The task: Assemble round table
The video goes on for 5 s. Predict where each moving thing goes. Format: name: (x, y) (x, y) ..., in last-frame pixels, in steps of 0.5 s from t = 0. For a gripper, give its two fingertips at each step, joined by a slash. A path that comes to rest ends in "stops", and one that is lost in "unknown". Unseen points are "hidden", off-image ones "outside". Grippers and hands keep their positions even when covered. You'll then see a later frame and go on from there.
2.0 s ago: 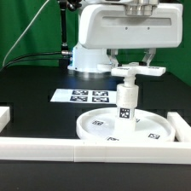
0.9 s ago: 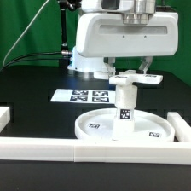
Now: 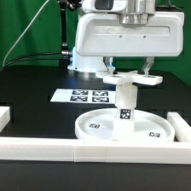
gripper: (116, 80)/(139, 79) (119, 77)/(140, 78) (120, 77)/(138, 78) (122, 77)/(134, 78) (125, 77)/(131, 78) (128, 77)/(128, 78) (130, 77)/(128, 79) (126, 72)/(131, 74) (127, 72)/(140, 73) (120, 59)/(144, 54) (116, 61)/(147, 55)

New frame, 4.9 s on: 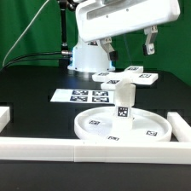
gripper: (116, 60)/(146, 54) (115, 66)/(149, 60) (113, 66)/(145, 61) (111, 66)/(138, 61) (106, 67)/(127, 63) (105, 67)/(119, 63) (106, 66)/(111, 64) (108, 66)/(102, 64) (125, 71)/(121, 67) (124, 72)/(120, 68) (131, 79)/(126, 76)

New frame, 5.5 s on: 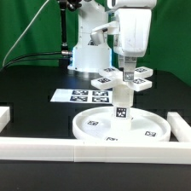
white cross-shaped table base: (123, 79) (121, 79) (116, 80) (116, 81) (116, 81) (115, 81) (115, 80) (115, 80) (116, 81) (117, 81) (119, 81)
white cylindrical table leg: (122, 104) (120, 104) (116, 105) (115, 104) (115, 104) (115, 104) (114, 104) (115, 104) (115, 104) (117, 104) (118, 104)
white round tabletop: (121, 127) (119, 127) (116, 128) (115, 128) (115, 128) (114, 128) (114, 128) (114, 128) (115, 128) (116, 128) (118, 128)
gripper: (128, 80)/(124, 76) (122, 81)/(122, 77) (118, 79)/(118, 77) (116, 81)/(123, 77) (114, 83)/(121, 78) (112, 82)/(117, 79) (110, 82)/(119, 79) (107, 82)/(122, 80) (105, 82)/(125, 80) (106, 81)/(128, 81) (107, 81)/(130, 81)

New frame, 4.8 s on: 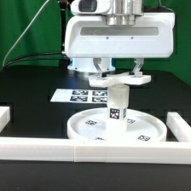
white cross-shaped table base: (118, 81) (120, 81) (120, 81) (121, 81) (125, 81) (127, 81) stops
white cylindrical table leg: (118, 104) (120, 104) (120, 104) (121, 104) (125, 104) stops
white round tabletop: (117, 128) (119, 128) (120, 128) (121, 128) (124, 128) stops
gripper: (106, 81)/(129, 81) (109, 81)/(132, 81) (109, 81)/(132, 81) (110, 81)/(133, 81) (114, 81)/(135, 82) (119, 81)/(137, 82) (119, 79)/(143, 82) (118, 78)/(145, 80) (115, 78)/(146, 78) (114, 71)/(148, 69) (116, 76)/(146, 71)

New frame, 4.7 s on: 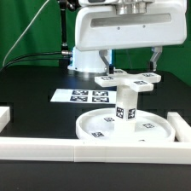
white cross-shaped table base: (127, 81) (127, 81) (127, 81) (127, 81) (127, 81) (123, 81) (121, 82) stops
white cylindrical table leg: (126, 105) (126, 105) (126, 105) (126, 105) (126, 105) (122, 105) (120, 104) stops
white round tabletop: (125, 128) (125, 128) (125, 128) (125, 128) (125, 128) (121, 128) (119, 128) stops
gripper: (114, 73)/(147, 71) (116, 77)/(143, 72) (118, 78)/(138, 72) (118, 79)/(130, 72) (122, 80)/(135, 74) (124, 80)/(132, 76) (128, 78)/(128, 78) stops

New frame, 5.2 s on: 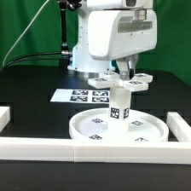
white cross-shaped table base: (121, 82) (121, 82) (121, 82) (121, 82) (121, 82) (121, 82) (120, 82) (116, 82) (117, 82) (118, 83) (119, 83)
white cylindrical table leg: (120, 104) (120, 104) (120, 104) (120, 104) (120, 104) (120, 104) (119, 105) (116, 105) (116, 105) (117, 105) (118, 105)
white round tabletop: (119, 128) (119, 128) (119, 128) (119, 128) (119, 128) (119, 128) (118, 128) (115, 128) (115, 128) (116, 128) (117, 128)
gripper: (127, 78)/(127, 78) (119, 76)/(126, 73) (111, 76)/(125, 70) (106, 79)/(113, 73) (117, 81)/(125, 75) (119, 85)/(129, 79) (113, 87)/(124, 80) (112, 86)/(121, 81) (109, 86)/(124, 82) (107, 85)/(127, 82) (107, 85)/(130, 83)

